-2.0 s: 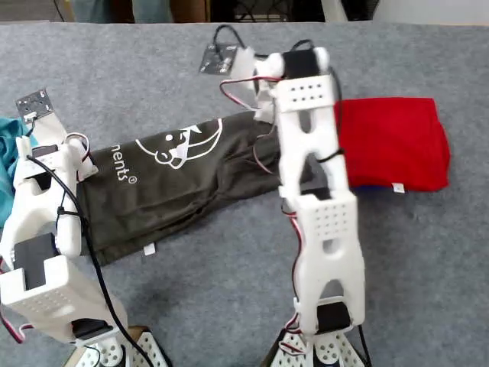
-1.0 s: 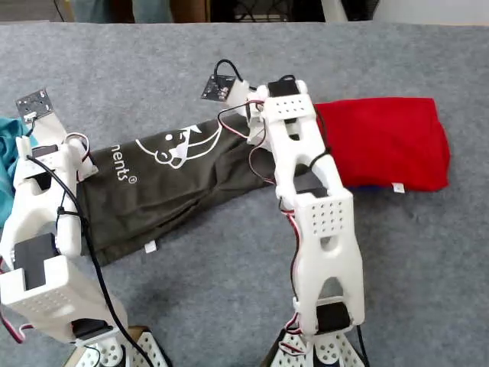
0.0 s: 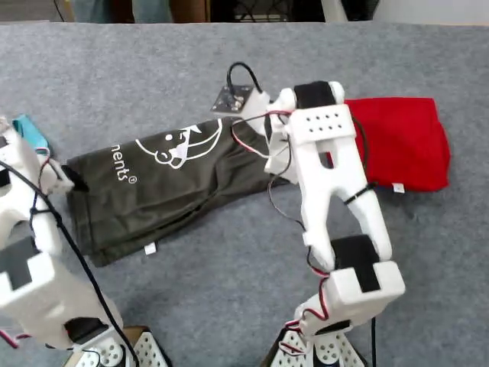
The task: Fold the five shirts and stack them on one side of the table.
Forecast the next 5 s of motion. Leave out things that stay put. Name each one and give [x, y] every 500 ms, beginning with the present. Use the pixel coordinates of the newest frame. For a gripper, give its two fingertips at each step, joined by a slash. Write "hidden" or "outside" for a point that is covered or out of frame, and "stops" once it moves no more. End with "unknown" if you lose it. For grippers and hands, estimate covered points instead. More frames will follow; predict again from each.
dark olive shirt with white print: [182, 179] [177, 182] [171, 183] [163, 182] [175, 178] [204, 169] [212, 163] [214, 159] stops
left gripper: [87, 189]/[58, 203] [85, 198]/[69, 207] [83, 198]/[75, 203] [81, 185]/[75, 188] [138, 164]/[132, 166] [204, 144]/[198, 145] [236, 125]/[229, 126] [252, 118]/[243, 119] [231, 87]/[208, 92] [87, 100]/[69, 108] [81, 162]/[67, 171]
right gripper: [281, 173]/[287, 168] [265, 179]/[272, 174] [267, 166]/[273, 161] [294, 124]/[302, 119] [362, 127]/[369, 119] [402, 146]/[410, 139] [399, 151]/[407, 143] [387, 148]/[395, 140] [353, 150]/[361, 143] [246, 149]/[253, 143] [208, 170]/[214, 165]

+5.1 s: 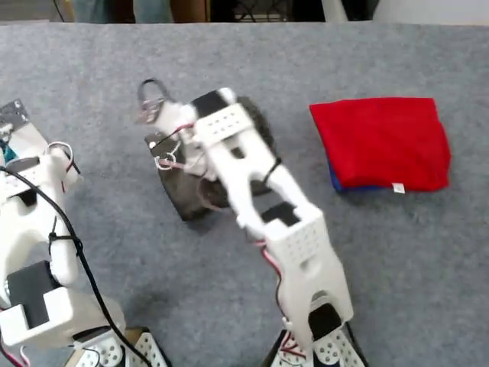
dark olive shirt with white print: [215, 157] [220, 155] [222, 155] [222, 155] [222, 155] [222, 155] [222, 155] [222, 154] [253, 148] [304, 137] [355, 127]
left gripper: [79, 174]/[67, 183] [83, 176]/[70, 185] [89, 174]/[76, 183] [152, 150]/[143, 156] [165, 150]/[157, 154] [147, 140]/[138, 145] [140, 135]/[132, 140] stops
right gripper: [200, 174]/[206, 169] [280, 164]/[287, 159] [278, 148]/[285, 143] [283, 175]/[289, 170] [285, 168]/[293, 161] [270, 169]/[294, 157] [258, 165]/[286, 152] [258, 160]/[274, 154] [289, 152]/[297, 149] [336, 139]/[343, 138] [382, 127]/[390, 127]

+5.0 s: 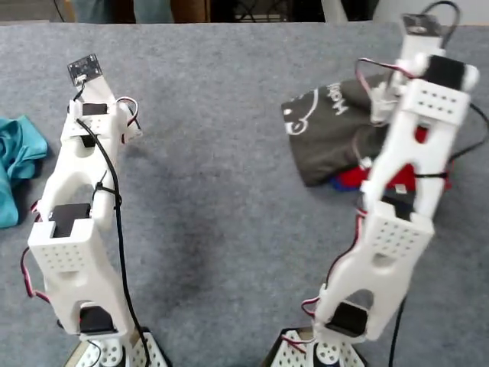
dark olive shirt with white print: [355, 127] [376, 129] [396, 131] [399, 134] [398, 137] stops
teal shirt: [15, 163] [15, 163] [15, 163] [15, 163] [15, 163] [15, 163] [15, 163] [16, 162] [51, 179] [133, 199] [152, 204]
red folded shirt: [388, 144] [393, 147] [399, 149] [399, 151] stops
left gripper: [139, 133]/[131, 138] [139, 133]/[131, 138] [139, 133]/[131, 138] [139, 133]/[131, 138] [139, 133]/[131, 138] [115, 144]/[104, 150] [55, 171]/[37, 181] [25, 175]/[15, 181] [170, 162]/[162, 164] [219, 175]/[193, 190] [113, 181]/[77, 198]
right gripper: [382, 127]/[390, 127] [406, 132]/[414, 132] [431, 137]/[438, 138] [429, 144]/[438, 146] [422, 151]/[432, 154] [408, 143]/[421, 145] [385, 111]/[404, 112] [379, 94]/[400, 96] [383, 93]/[403, 95] [357, 98]/[378, 98] [226, 137]/[245, 131]

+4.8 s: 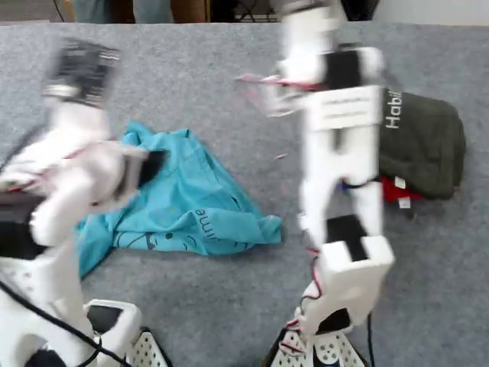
teal shirt: [153, 203] [151, 205] [157, 193] [218, 179] [215, 181] [215, 181] [140, 134] [65, 86] [121, 112] [181, 150] [192, 169]
left gripper: [167, 155]/[126, 172] [34, 219]/[3, 237] [60, 222]/[26, 240] [92, 200]/[57, 220] [47, 211]/[31, 228] [43, 213]/[28, 226] [43, 213]/[28, 226] [43, 213]/[28, 226] [43, 213]/[28, 226] [56, 197]/[35, 212] [115, 164]/[85, 178]
right gripper: [280, 109]/[301, 106] [147, 180]/[160, 168] [202, 145]/[209, 141] [296, 145]/[304, 144] [269, 138]/[287, 131] [150, 208]/[159, 197] [100, 134]/[108, 124] [50, 59]/[58, 51] [157, 92]/[164, 88] [249, 150]/[257, 148] [257, 191]/[264, 189]

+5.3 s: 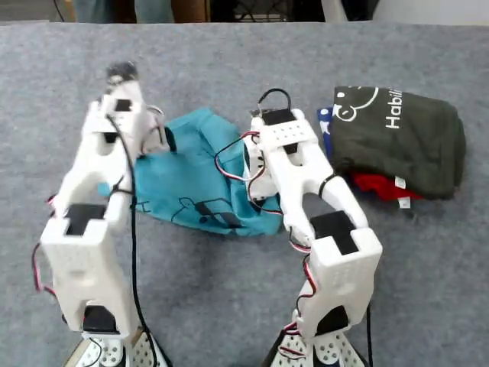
teal shirt: [193, 176] [193, 174] [199, 185] [200, 183] [200, 181] [200, 181] [199, 180] [195, 167] [197, 165] [209, 188] [216, 197]
left gripper: [174, 150]/[141, 158] [136, 168]/[127, 170] [46, 187]/[33, 195] [116, 161]/[101, 167] [155, 155]/[141, 161] [177, 157]/[165, 164] [192, 154]/[182, 161] [166, 116]/[158, 121] [110, 69]/[98, 78] [87, 81]/[65, 97] [118, 164]/[92, 178]
right gripper: [257, 205]/[264, 202] [275, 188]/[283, 186] [276, 194]/[284, 192] [274, 187]/[282, 184] [274, 184]/[282, 181] [276, 182]/[283, 179] [277, 180]/[284, 178] [278, 161]/[286, 159] [262, 145]/[270, 141] [244, 172]/[252, 168] [271, 194]/[279, 191]

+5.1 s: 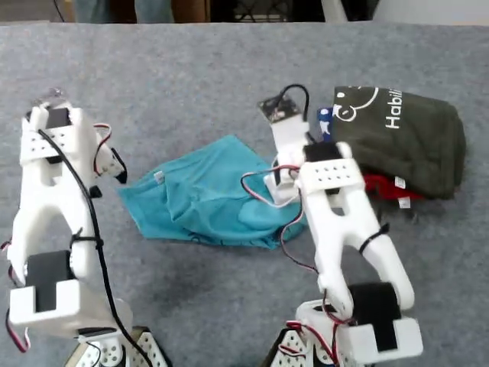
teal shirt: [218, 199] [218, 197] [218, 196] [218, 194] [196, 190] [180, 193] [187, 198] [186, 199] [187, 193] [187, 195] [185, 204]
left gripper: [125, 180]/[98, 194] [126, 184]/[105, 195] [127, 188]/[113, 195] [128, 191]/[121, 196] [90, 184]/[83, 189] [71, 209]/[65, 214] [83, 233]/[76, 238] [73, 231]/[67, 237] [66, 233]/[60, 239] [60, 238]/[54, 244] [53, 251]/[48, 256]
right gripper: [277, 199]/[284, 196] [276, 202]/[283, 199] [275, 205]/[282, 202] [274, 208]/[281, 205] [263, 174]/[276, 168] [217, 152]/[236, 142] [177, 166]/[194, 157] [189, 164]/[197, 159] [258, 133]/[266, 131] [260, 142]/[267, 140] [261, 156]/[271, 151]

